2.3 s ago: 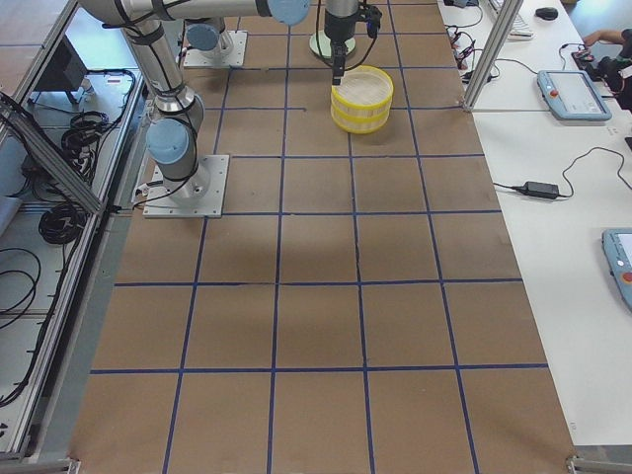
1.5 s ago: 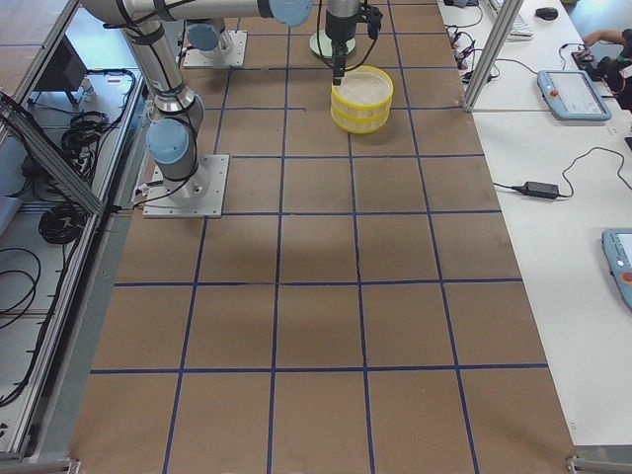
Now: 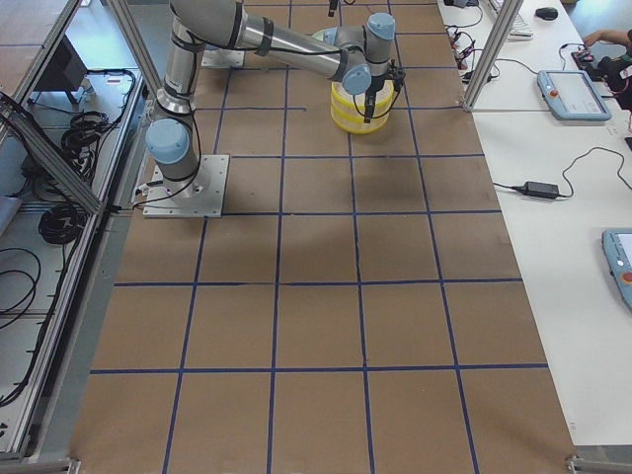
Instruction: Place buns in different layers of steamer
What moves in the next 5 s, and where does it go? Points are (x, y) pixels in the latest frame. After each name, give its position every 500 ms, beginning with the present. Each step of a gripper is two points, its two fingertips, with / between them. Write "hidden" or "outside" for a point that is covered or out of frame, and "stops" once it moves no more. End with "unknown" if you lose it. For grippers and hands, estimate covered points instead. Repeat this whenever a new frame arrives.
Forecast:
upper yellow steamer layer: (362, 94) (365, 94) (365, 103) (361, 125) (356, 147) (354, 163) (354, 164) (354, 165) (354, 164) (359, 155) (370, 136)
white bun: hidden hidden hidden hidden hidden (341, 42) (350, 49) (359, 56) (367, 72) (371, 85) hidden
right gripper (near arm): (367, 122)/(367, 116) (367, 116)/(367, 112) (366, 121)/(366, 118) (363, 145)/(364, 142) (361, 168)/(362, 165) (359, 185)/(360, 182) (359, 186)/(360, 183) (359, 187)/(360, 184) (359, 187)/(360, 184) (361, 178)/(362, 175) (366, 159)/(367, 156)
left gripper (far arm): (331, 17)/(331, 12) (334, 28)/(334, 23) (336, 36)/(336, 31) (336, 39)/(336, 33) (337, 41)/(337, 35) (339, 45)/(339, 39) (348, 51)/(348, 46) (356, 58)/(356, 53) (364, 72)/(364, 67) (365, 75)/(365, 71) (358, 59)/(358, 54)

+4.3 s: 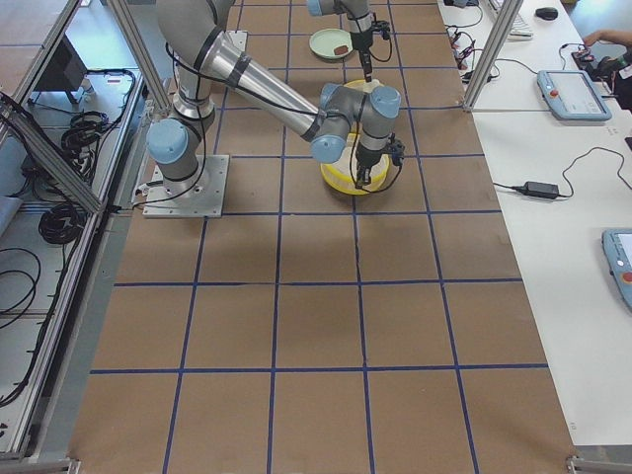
upper yellow steamer layer: (354, 164) (365, 144) (375, 125) (386, 105) (379, 98) (372, 91) (371, 91) stops
right gripper (near arm): (359, 187)/(360, 184) (364, 167)/(365, 164) (369, 148)/(370, 145) (373, 129)/(374, 126) (366, 119)/(367, 116) (359, 110)/(360, 107) (359, 110)/(360, 107) (355, 112)/(356, 110) stops
left gripper (far arm): (368, 82)/(368, 78) (361, 66)/(361, 62) (354, 50)/(354, 45) (347, 34)/(347, 29) (345, 41)/(345, 36) (344, 49)/(344, 44) (343, 51)/(343, 45) (344, 50)/(344, 45) (348, 47)/(348, 43) (353, 44)/(353, 40) (356, 42)/(356, 39)

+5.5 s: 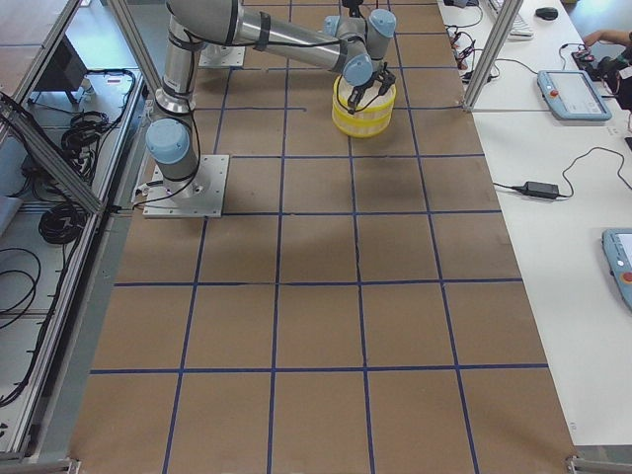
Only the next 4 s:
right gripper (near arm): (351, 114)/(353, 107) (349, 115)/(350, 108) (352, 110)/(352, 103) (349, 100)/(348, 93) (338, 86)/(338, 80) (333, 84)/(333, 79) stops
left gripper (far arm): (357, 42)/(357, 39) (358, 46)/(358, 42) (362, 66)/(362, 62) (366, 72)/(365, 68) (370, 63)/(366, 59) (366, 46)/(362, 42) (347, 23)/(345, 18) (340, 14)/(339, 9) outside

